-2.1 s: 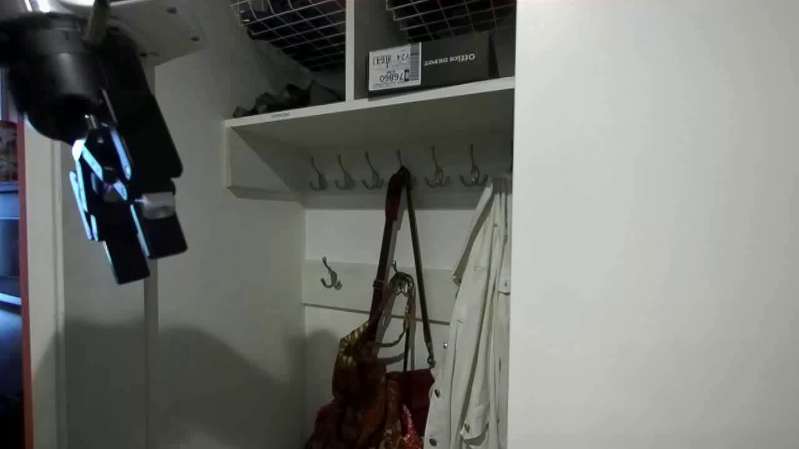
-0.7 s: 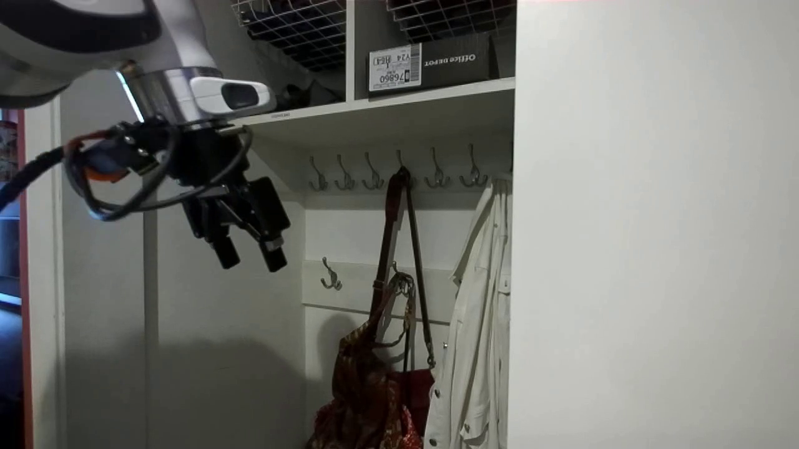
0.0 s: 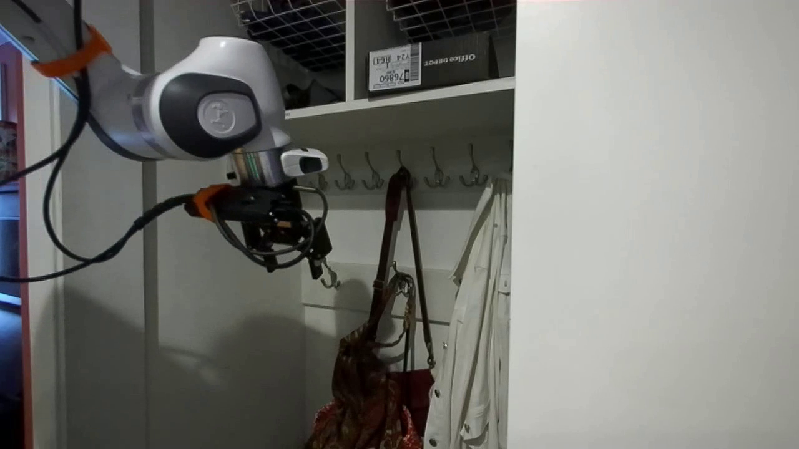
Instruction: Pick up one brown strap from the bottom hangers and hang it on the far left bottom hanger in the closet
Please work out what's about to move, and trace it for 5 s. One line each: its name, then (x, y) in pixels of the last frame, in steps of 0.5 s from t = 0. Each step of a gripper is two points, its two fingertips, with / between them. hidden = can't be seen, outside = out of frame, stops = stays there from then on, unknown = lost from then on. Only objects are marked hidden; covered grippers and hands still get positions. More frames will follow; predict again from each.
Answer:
gripper: (318, 275)/(277, 269) (335, 276)/(296, 270) (337, 279)/(298, 272) (368, 291)/(330, 285) (395, 301)/(359, 296) (398, 309)/(364, 304) (398, 308)/(364, 302) (404, 306)/(370, 302) (413, 304)/(380, 303) (414, 301)/(390, 302) (412, 296)/(405, 296)

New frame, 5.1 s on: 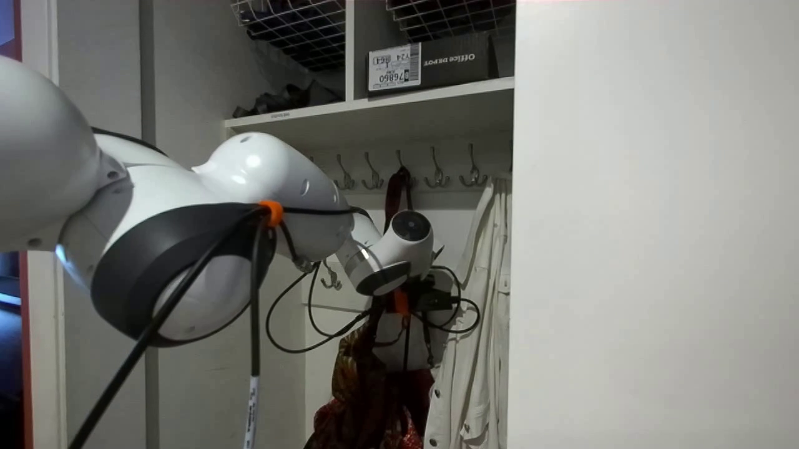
gripper: (410, 295)/(408, 295) (412, 280)/(412, 280) (415, 260)/(415, 260) (408, 254)/(408, 254) (390, 250)/(390, 250) (370, 264)/(370, 264) (341, 269)/(340, 270) (335, 272)/(334, 272) (353, 247)/(352, 247) (358, 235)/(357, 236) (376, 233)/(375, 234)

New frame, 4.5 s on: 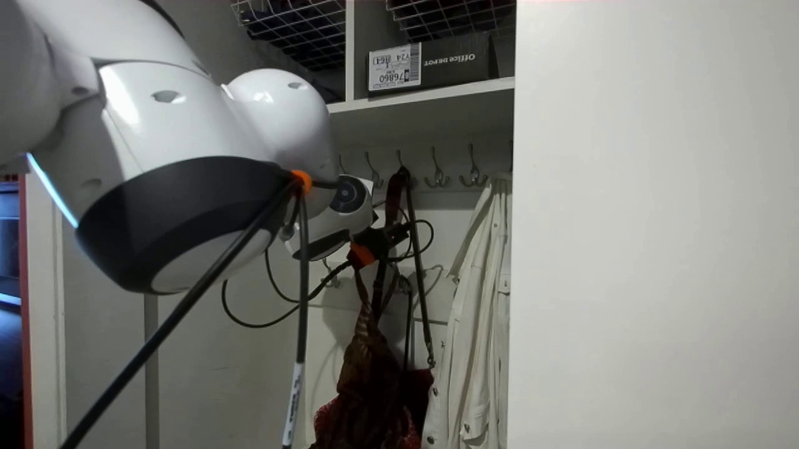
brown patterned bag with strap: (367, 372) (367, 375) (366, 378) (365, 380) (363, 378) (359, 377) (353, 381) (349, 382) (347, 380) stops
gripper: (358, 235)/(358, 235) (377, 234)/(377, 235) (390, 243)/(390, 243) (387, 245)/(387, 245) (368, 234)/(368, 234) (355, 249)/(354, 249) (322, 251)/(322, 252) (315, 259)/(315, 260) (315, 257)/(315, 258) (320, 251)/(319, 251) (324, 247)/(324, 248)

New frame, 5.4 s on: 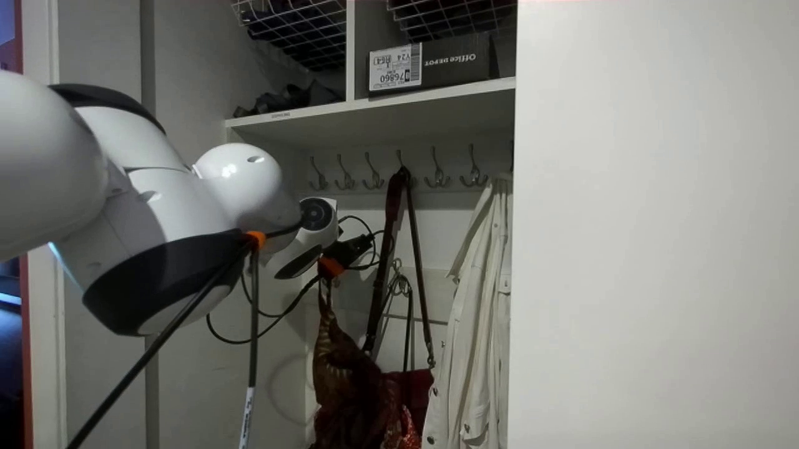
gripper: (325, 249)/(325, 249) (326, 252)/(326, 252) (328, 253)/(327, 253) (323, 251)/(321, 253) (330, 241)/(320, 253) (333, 241)/(313, 261) (334, 250)/(313, 268) (336, 250)/(312, 266) (341, 248)/(314, 258) (338, 254)/(308, 255) (336, 254)/(306, 253)

